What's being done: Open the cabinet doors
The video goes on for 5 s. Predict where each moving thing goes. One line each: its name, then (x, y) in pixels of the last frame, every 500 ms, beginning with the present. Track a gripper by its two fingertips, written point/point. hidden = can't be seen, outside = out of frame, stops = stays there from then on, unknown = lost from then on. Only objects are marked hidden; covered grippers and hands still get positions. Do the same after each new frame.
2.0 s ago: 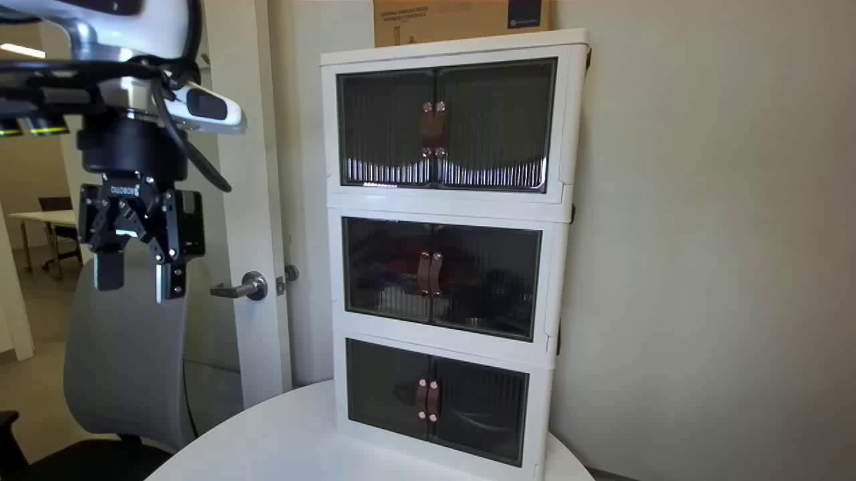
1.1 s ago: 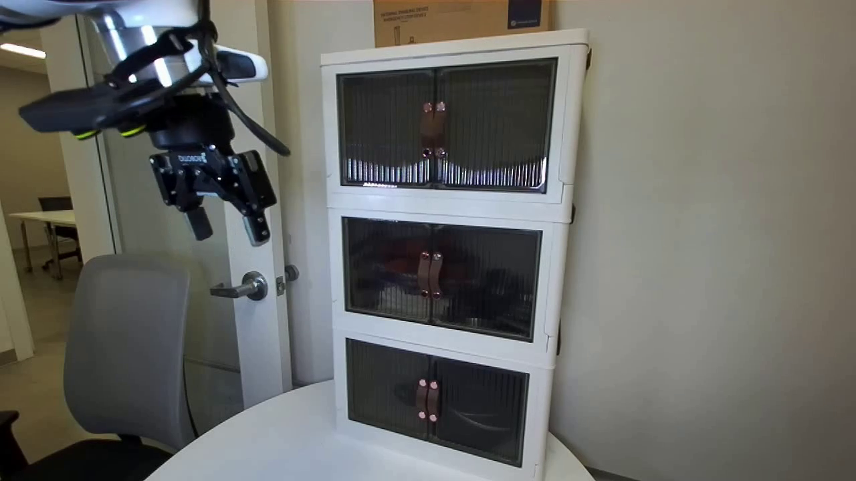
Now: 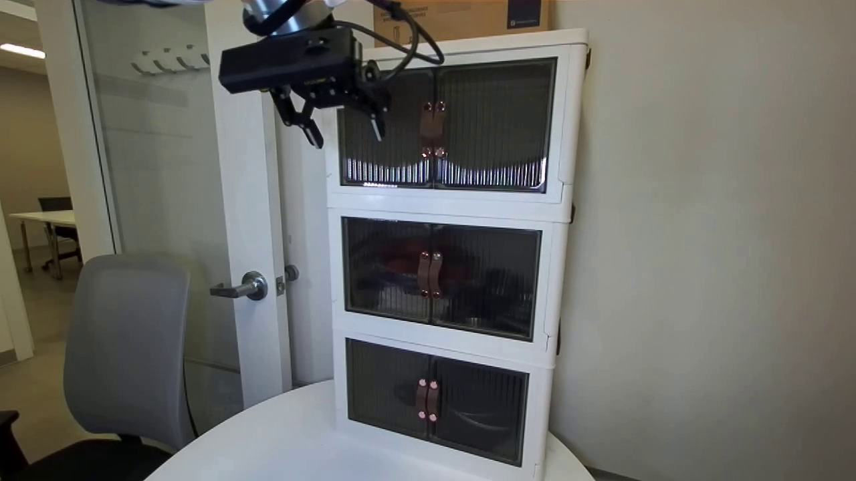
gripper: (380, 140)/(325, 148) (418, 136)/(368, 146) (444, 141)/(397, 149) (445, 141)/(398, 145) (444, 137)/(399, 143) (441, 134)/(400, 148) (442, 134)/(416, 146) (437, 137)/(434, 139) (437, 136)/(433, 138) (430, 138)/(427, 139) (410, 141)/(407, 143)

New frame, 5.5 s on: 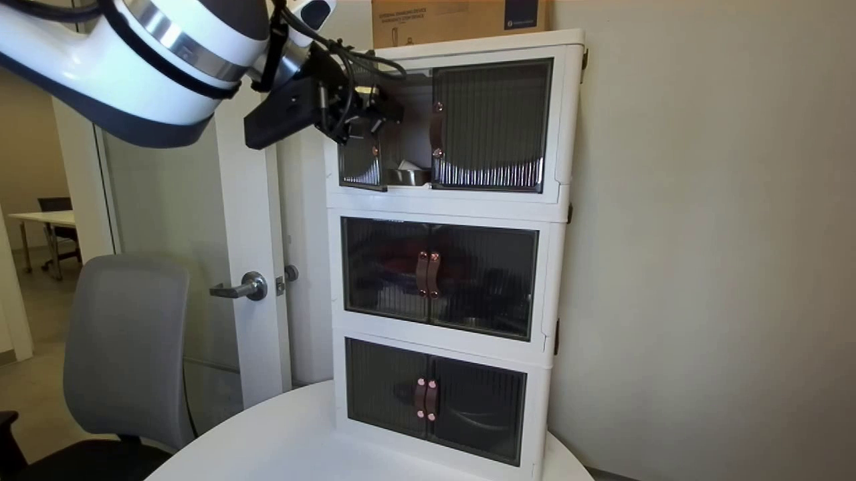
left-hinged ribbed translucent cabinet door: (361, 127) (343, 125) (308, 123) (294, 121) (307, 121) (319, 120) (317, 120) stops
gripper: (388, 143)/(385, 144) (357, 145)/(353, 146) (267, 142)/(264, 143) (200, 196)/(191, 198) (207, 220)/(172, 227) (239, 267)/(189, 276) (285, 262)/(235, 264) (346, 207)/(298, 207) (412, 146)/(360, 157) (440, 115)/(385, 129) (448, 105)/(389, 115)

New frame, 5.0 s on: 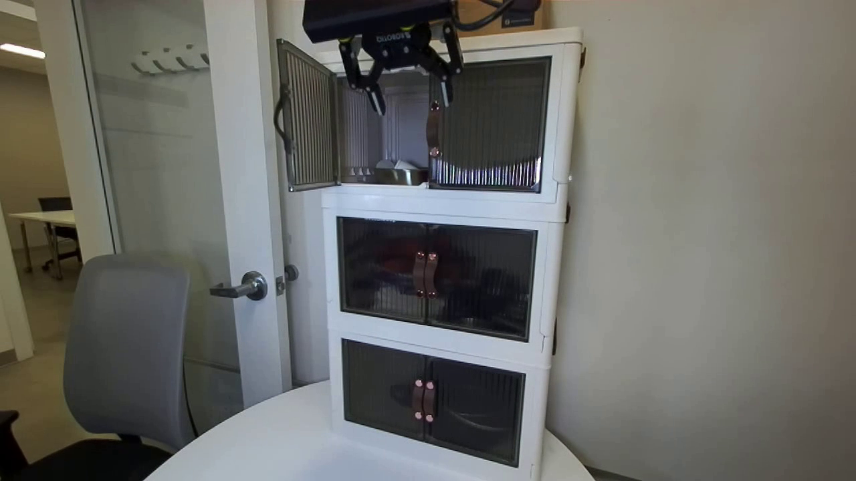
gripper: (448, 105)/(389, 115) (447, 115)/(388, 120) (460, 125)/(401, 129) (460, 115)/(402, 124) (454, 113)/(398, 125) (459, 123)/(406, 135) (475, 116)/(425, 129) (471, 116)/(423, 126) (444, 133)/(396, 141) (439, 139)/(404, 145) (436, 137)/(428, 139)

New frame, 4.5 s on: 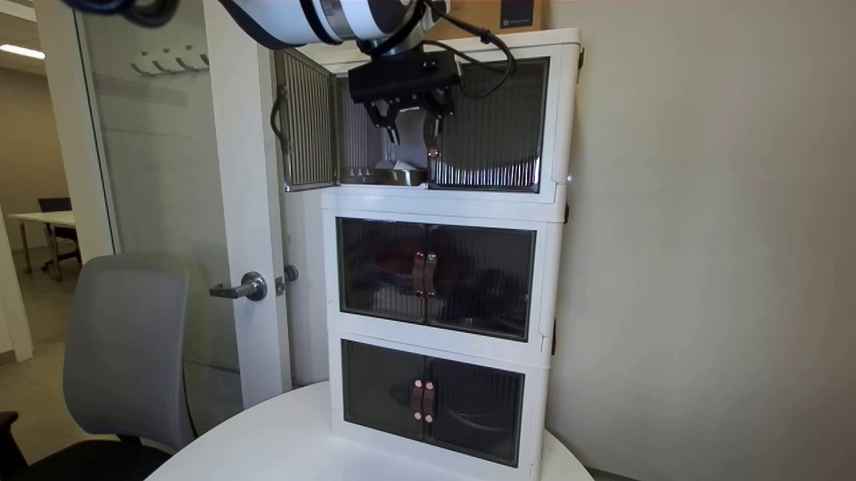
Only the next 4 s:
gripper: (439, 139)/(402, 145) (437, 137)/(427, 139) (434, 138)/(429, 138) (432, 132)/(427, 133) (461, 122)/(455, 123) (594, 55)/(573, 63) (564, 27)/(485, 57) (426, 20)/(334, 43) (286, 42)/(182, 31)

